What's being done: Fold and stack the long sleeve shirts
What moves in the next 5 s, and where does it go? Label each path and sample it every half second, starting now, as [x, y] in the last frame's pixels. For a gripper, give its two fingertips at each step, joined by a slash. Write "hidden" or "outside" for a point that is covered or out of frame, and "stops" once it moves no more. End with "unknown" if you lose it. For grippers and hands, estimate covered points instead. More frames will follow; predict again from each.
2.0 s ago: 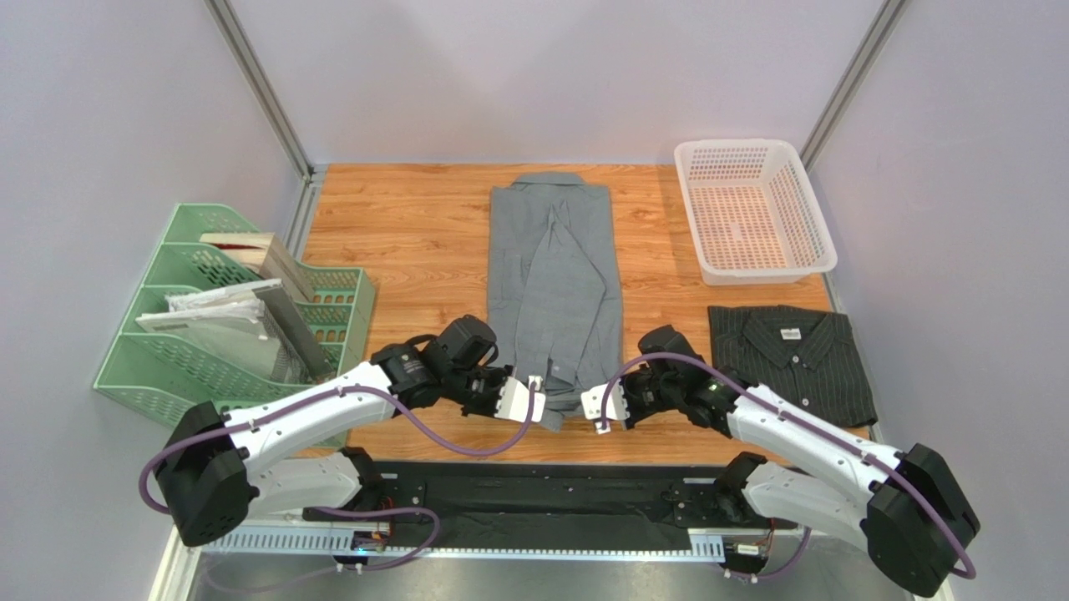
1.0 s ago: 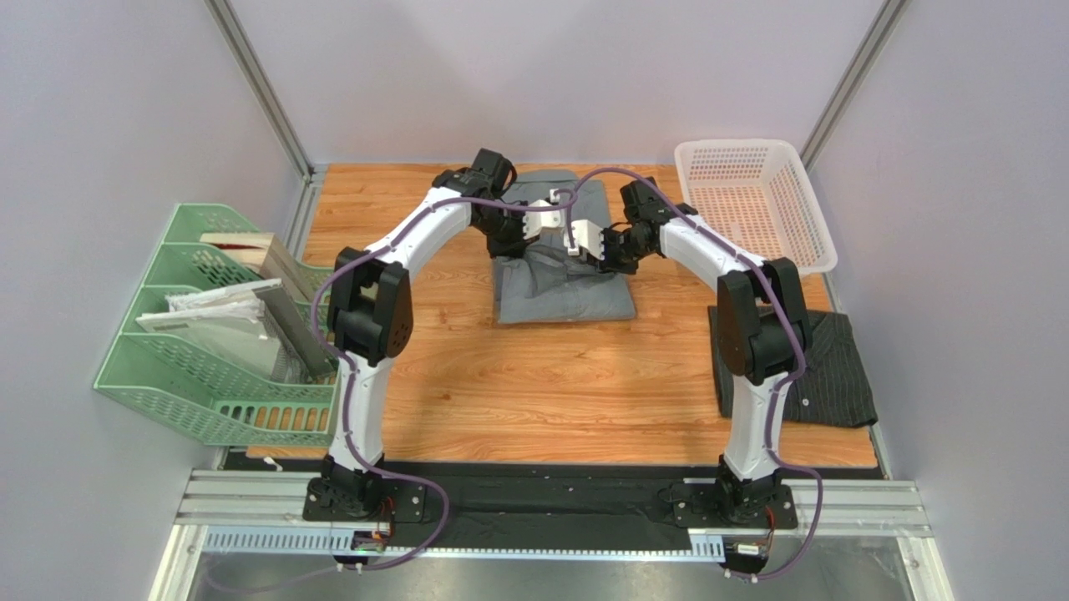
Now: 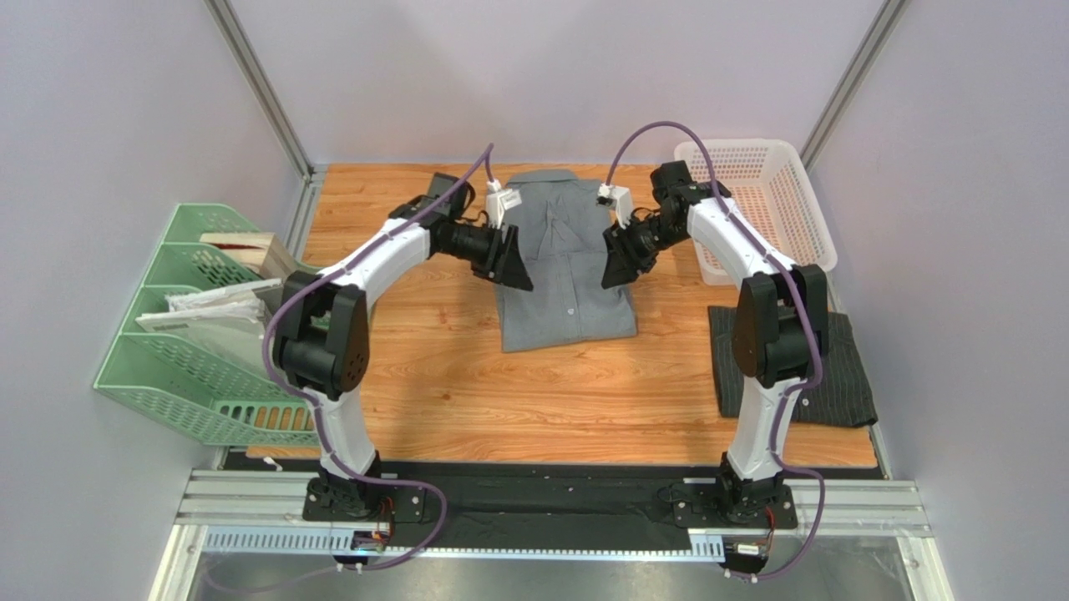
robot's left gripper: [522, 284]/[532, 287] [514, 294]/[526, 290] [523, 302]/[532, 304] [522, 349]/[532, 344] [543, 312]/[551, 329] [609, 331]/[609, 358] [602, 348]/[600, 372] [599, 356]/[597, 372] [593, 317]/[597, 341] [517, 286]/[531, 293] [499, 284]/[513, 287]
robot's right gripper: [604, 287]/[610, 280] [594, 298]/[604, 300] [599, 299]/[603, 299] [597, 352]/[602, 354] [610, 290]/[618, 291] [611, 290]/[623, 291] [614, 291]/[618, 291] [610, 272]/[610, 272] [608, 266]/[621, 266] [616, 301]/[626, 303] [624, 308]/[625, 308]

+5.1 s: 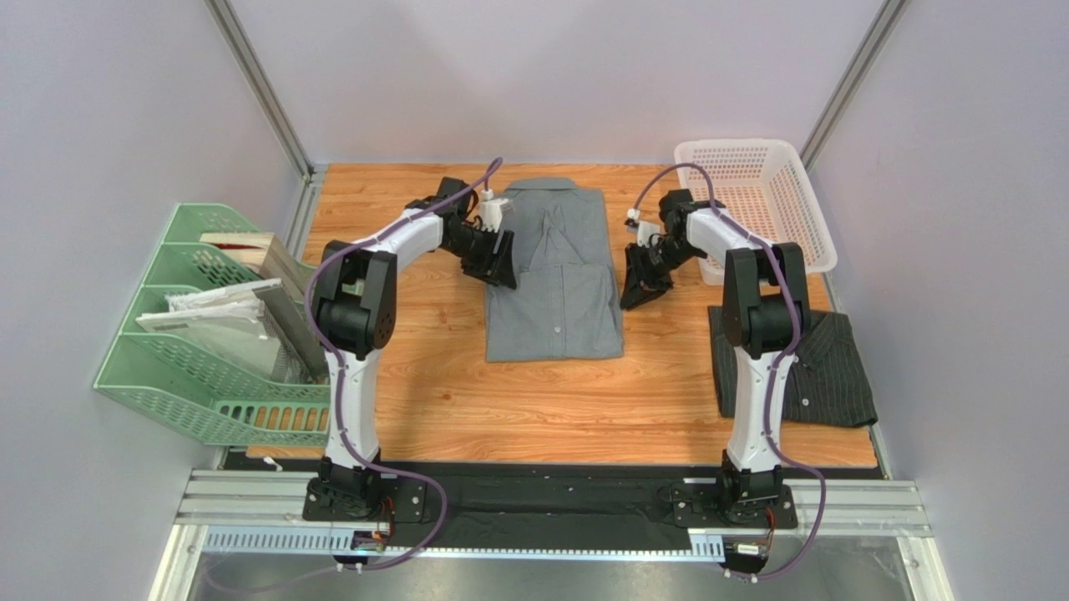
robot's left gripper: [499, 283]/[516, 286] [547, 329]/[559, 325] [521, 351]/[532, 339] [539, 317]/[550, 341] [545, 349]/[545, 375] [505, 323]/[510, 354] [506, 351]/[505, 378] [503, 353]/[501, 378] [504, 353]/[502, 375] [500, 370]/[500, 370] [503, 358]/[502, 376]
robot's right gripper: [622, 306]/[627, 306] [570, 299]/[580, 306] [595, 339]/[604, 347] [575, 279]/[579, 279] [559, 297]/[563, 296] [588, 289]/[599, 275] [621, 376]/[621, 355] [621, 364]/[621, 341] [608, 364]/[607, 349] [613, 355]/[613, 355] [616, 345]/[616, 345]

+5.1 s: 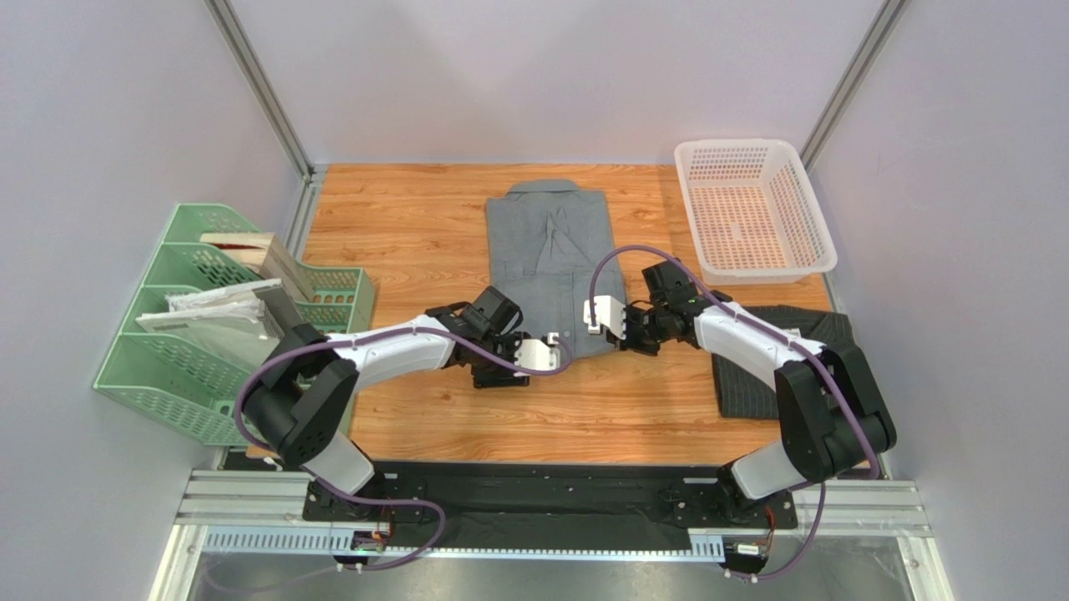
grey long sleeve shirt: [551, 272] [550, 273] [546, 286] [548, 324] [551, 339] [546, 345] [548, 374] [548, 374] [546, 389] [548, 412] [548, 412]
robot's left gripper: [503, 364]/[502, 385] [514, 361]/[514, 361] [512, 359]/[512, 359] [499, 388]/[499, 388] [500, 323]/[500, 323] [496, 343]/[496, 343] [503, 332]/[505, 345] [540, 361]/[539, 374] [539, 390]/[538, 398] [539, 388]/[537, 402] [536, 392]/[534, 406]
robot's right gripper: [617, 347]/[617, 347] [617, 349]/[617, 349] [620, 341]/[620, 341] [625, 370]/[625, 370] [593, 303]/[593, 303] [600, 350]/[600, 350] [592, 329]/[599, 323] [559, 304]/[565, 303] [558, 342]/[562, 342] [560, 347]/[563, 346] [566, 338]/[570, 337]

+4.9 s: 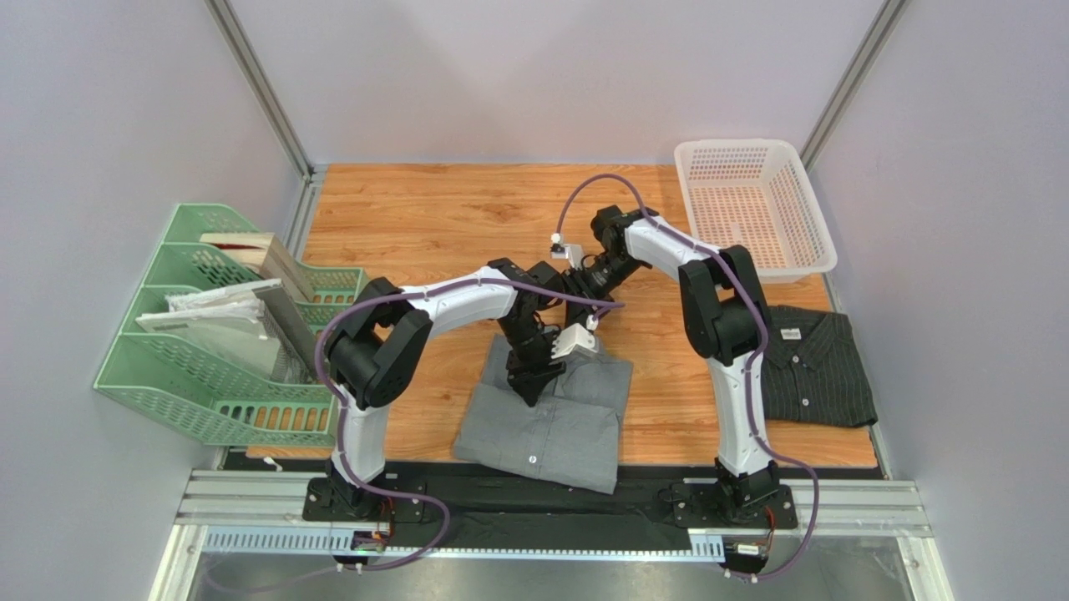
grey long sleeve shirt: [548, 412] [547, 413] [546, 412] [548, 402] [548, 390] [550, 386] [550, 386] [553, 381] [556, 361] [556, 347] [556, 348]
robot's left gripper: [536, 392]/[534, 406] [532, 401]/[532, 401] [537, 391]/[537, 391] [541, 352]/[541, 352] [550, 331]/[550, 331] [550, 328]/[550, 328] [524, 301]/[534, 322] [510, 321]/[517, 335] [502, 326]/[504, 328] [483, 293]/[497, 307] [546, 364]/[560, 373]
robot's right gripper: [566, 337]/[570, 336] [569, 345]/[573, 344] [569, 346]/[572, 345] [570, 347]/[573, 346] [571, 348]/[574, 347] [575, 336]/[579, 334] [611, 330]/[626, 323] [633, 360]/[633, 360] [619, 316]/[619, 316] [612, 286]/[635, 278] [583, 353]/[599, 353]

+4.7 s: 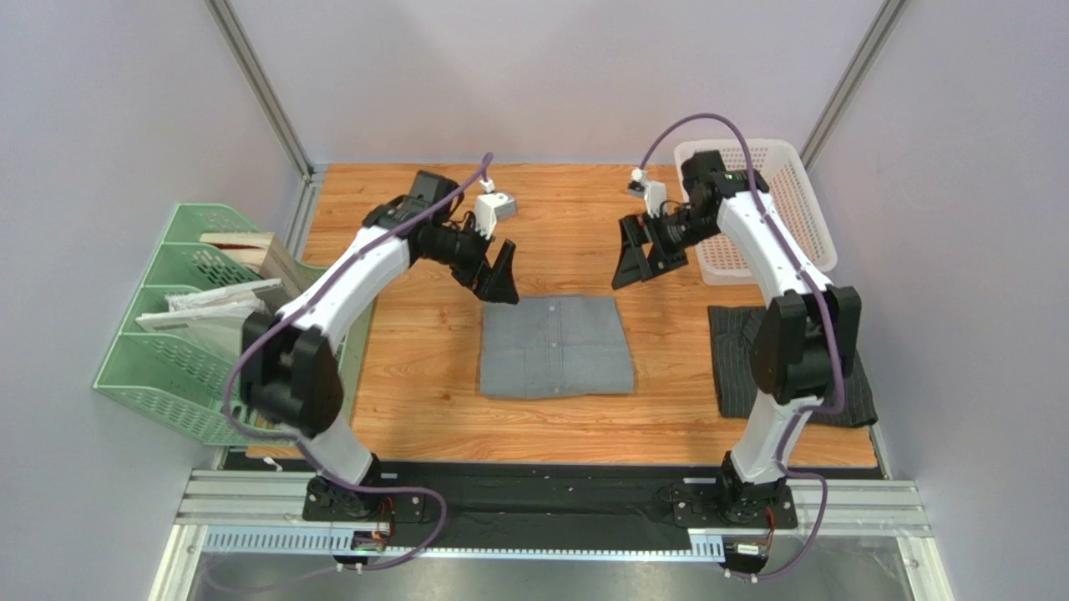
robot's left gripper: [497, 282]/[519, 302] [532, 393]/[553, 386] [515, 369]/[536, 358] [522, 368]/[539, 370] [501, 378]/[521, 374] [496, 300]/[516, 301] [491, 293]/[513, 289] [521, 296]/[541, 290] [506, 346]/[525, 345] [450, 292]/[475, 286] [470, 317]/[489, 311]
robot's right gripper: [613, 288]/[638, 280] [572, 378]/[591, 384] [583, 360]/[602, 375] [572, 367]/[589, 369] [601, 368]/[622, 379] [529, 332]/[545, 336] [526, 342]/[543, 351] [585, 303]/[600, 315] [584, 337]/[601, 343] [530, 311]/[546, 296] [552, 314]/[568, 293]

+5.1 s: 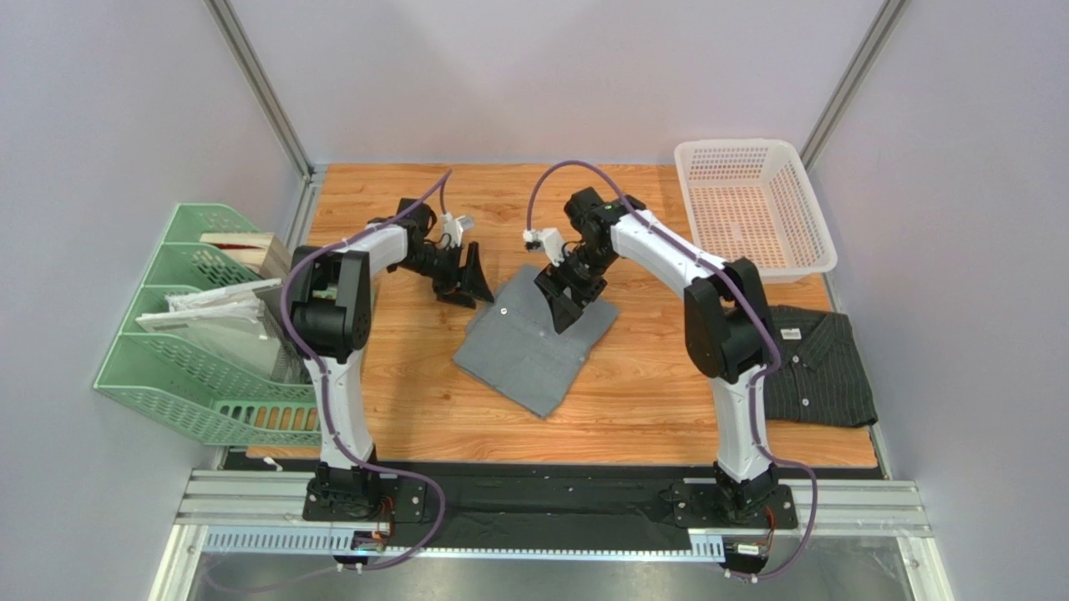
grey long sleeve shirt: [536, 341] [538, 339] [536, 327] hidden [484, 253] [493, 267] [496, 271] [510, 296] [511, 299] [520, 320] [540, 367]
robot's left gripper: [477, 307]/[494, 302] [501, 315]/[513, 309] [507, 299]/[507, 299] [460, 170]/[460, 170] [507, 293]/[507, 294] [532, 278]/[545, 303] [451, 279]/[457, 289] [554, 355]/[561, 367] [485, 244]/[495, 254] [491, 319]/[492, 320] [487, 297]/[504, 307]
robot's right gripper: [558, 331]/[574, 312] [559, 336]/[577, 318] [556, 334]/[579, 315] [603, 292]/[633, 287] [610, 302]/[639, 302] [612, 300]/[641, 300] [608, 299]/[635, 302] [614, 285]/[642, 288] [588, 308]/[614, 309] [602, 335]/[620, 340] [604, 346]/[610, 346]

